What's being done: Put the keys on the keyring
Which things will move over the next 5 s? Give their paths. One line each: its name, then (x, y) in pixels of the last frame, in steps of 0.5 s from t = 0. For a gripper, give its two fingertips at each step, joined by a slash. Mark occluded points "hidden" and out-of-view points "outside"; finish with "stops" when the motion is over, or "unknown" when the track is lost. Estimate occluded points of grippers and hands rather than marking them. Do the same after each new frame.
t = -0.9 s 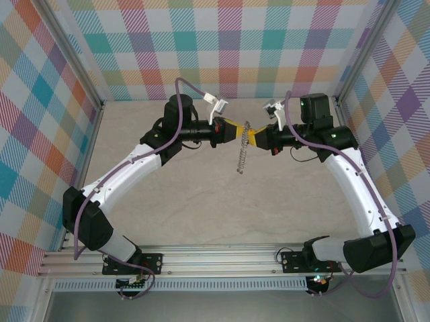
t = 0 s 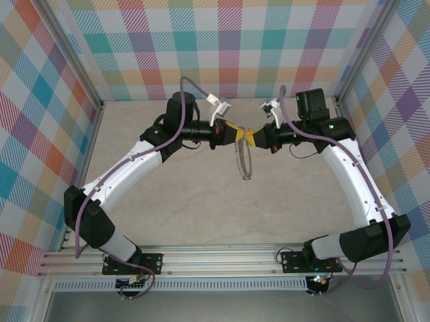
metal keyring plate: (244, 154) (243, 148) (242, 152) (241, 153) (238, 150) (227, 145) (217, 153) (218, 163) (219, 168) stops
key with yellow tag: (242, 134) (243, 131) (244, 135) (244, 135) (240, 135) (232, 131) (227, 160) (222, 180) (215, 190) stops
robot's left gripper: (243, 134)/(243, 134) (243, 131)/(243, 131) (243, 133)/(243, 133) (241, 131)/(241, 131) (228, 119)/(233, 120) (207, 115)/(212, 115) (200, 117)/(205, 117) (197, 127)/(203, 127) (196, 129)/(203, 129) (165, 134)/(187, 135) (129, 158)/(154, 155)
robot's right gripper: (248, 139)/(248, 139) (248, 146)/(248, 146) (249, 143)/(250, 143) (248, 141)/(248, 141) (241, 139)/(242, 139) (231, 124)/(231, 124) (226, 160)/(226, 160) (223, 181)/(223, 181) (220, 193)/(231, 192) (253, 157)/(273, 157) (296, 152)/(320, 158)

